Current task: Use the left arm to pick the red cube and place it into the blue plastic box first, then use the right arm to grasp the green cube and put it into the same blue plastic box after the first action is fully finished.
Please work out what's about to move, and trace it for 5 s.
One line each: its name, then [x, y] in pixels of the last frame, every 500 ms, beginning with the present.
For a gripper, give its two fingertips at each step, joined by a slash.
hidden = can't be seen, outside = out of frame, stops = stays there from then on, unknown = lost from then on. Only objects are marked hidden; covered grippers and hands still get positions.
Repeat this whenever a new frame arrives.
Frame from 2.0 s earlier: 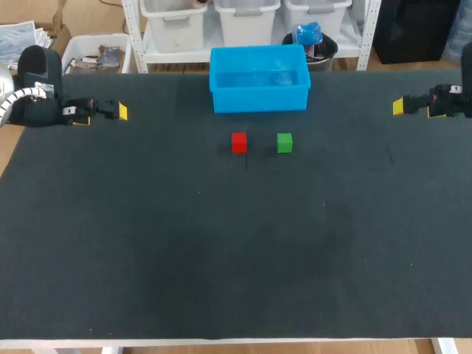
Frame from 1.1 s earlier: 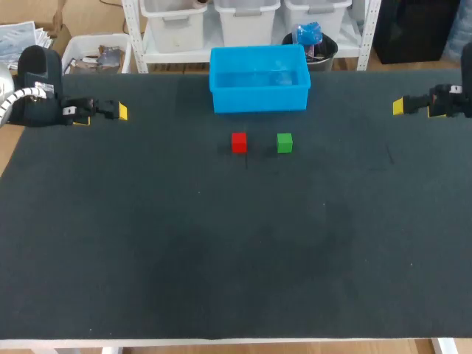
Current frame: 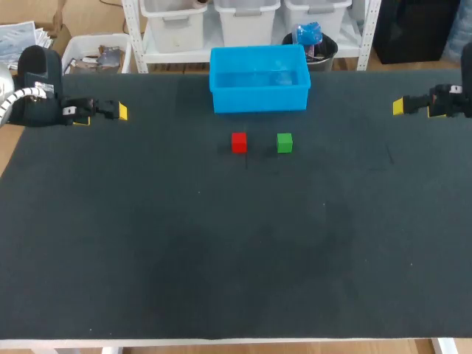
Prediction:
red cube: [239, 143] [239, 143] [239, 143] [239, 143] [239, 143] [239, 143] [239, 143] [239, 143] [239, 143] [239, 140] [237, 123]
robot's left gripper: [87, 121]/[122, 116] [115, 122]/[151, 120] [161, 112]/[202, 110] [165, 115]/[207, 115] [191, 117]/[234, 111] [205, 117]/[247, 115] [213, 128]/[253, 127] [213, 141]/[253, 140] [215, 145]/[255, 144] [226, 147]/[241, 146] [229, 137]/[242, 137]

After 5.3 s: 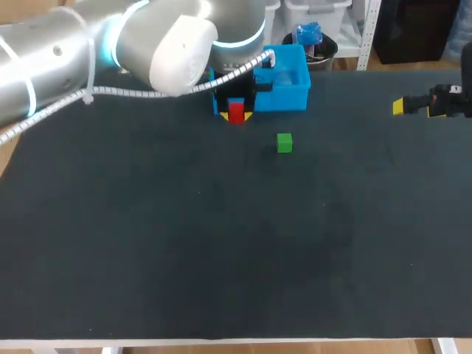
red cube: [236, 113] [236, 93] [231, 83] [228, 79] [228, 67] [230, 59] [233, 61] [236, 72] [238, 86] [233, 90] [229, 90]
robot's left gripper: [227, 118]/[241, 118] [226, 98]/[241, 98] [222, 86]/[237, 87] [218, 84]/[232, 85] [218, 70]/[232, 71] [221, 60]/[234, 61] [224, 63]/[237, 63] [230, 67]/[242, 67] [229, 71]/[244, 71] [220, 68]/[256, 70] [222, 54]/[259, 56]

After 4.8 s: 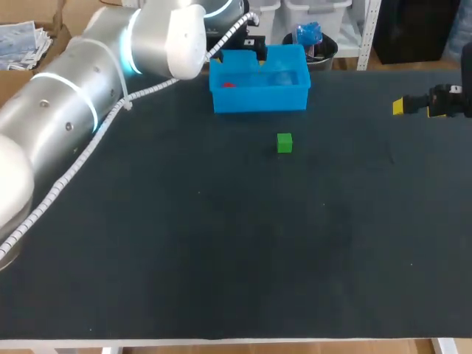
robot's left gripper: [221, 60]/[258, 62] [214, 49]/[252, 51] [194, 59]/[232, 62] [167, 95]/[206, 102] [140, 131]/[179, 140] [135, 135]/[173, 143] stops
robot's right gripper: [395, 109]/[428, 112] [395, 109]/[428, 112] [395, 109]/[428, 112] [395, 109]/[428, 112] [395, 109]/[428, 112] [395, 109]/[428, 112] [395, 108]/[428, 110] [364, 88]/[401, 89] [310, 96]/[354, 100] [295, 106]/[342, 103] [292, 109]/[339, 106]

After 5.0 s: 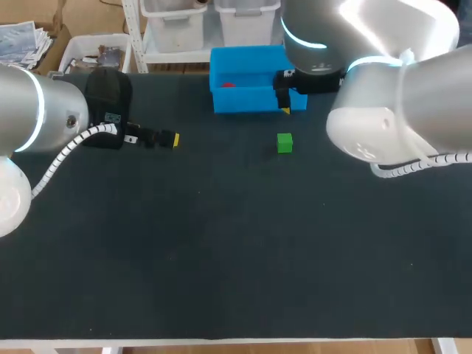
green cube: [285, 143] [285, 143] [285, 143] [285, 143] [285, 143] [285, 143] [287, 132] [290, 118] [294, 93] [294, 86] [290, 73]
robot's right gripper: [292, 109]/[339, 106] [283, 117]/[326, 115] [274, 133]/[314, 129] [271, 141]/[310, 138] [269, 143]/[308, 140] [274, 143]/[300, 141] [279, 142]/[292, 141] [281, 118]/[295, 117] [287, 94]/[301, 94] [285, 88]/[299, 88] [282, 71]/[296, 71]

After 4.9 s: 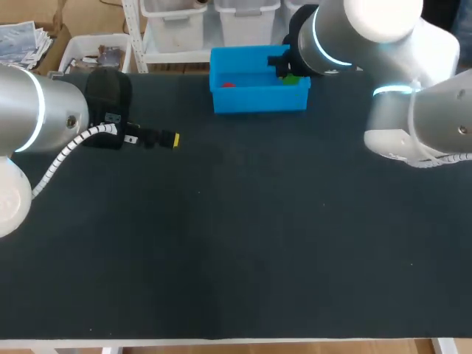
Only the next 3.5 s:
green cube: [291, 75] [284, 66] [279, 65] [277, 66] [276, 73] [269, 85] stops
robot's right gripper: [283, 75]/[297, 75] [276, 65]/[290, 65] [270, 61]/[283, 62] [269, 66]/[282, 67] [268, 69]/[281, 70] [259, 64]/[289, 66] [259, 53]/[295, 54] [268, 61]/[305, 62]

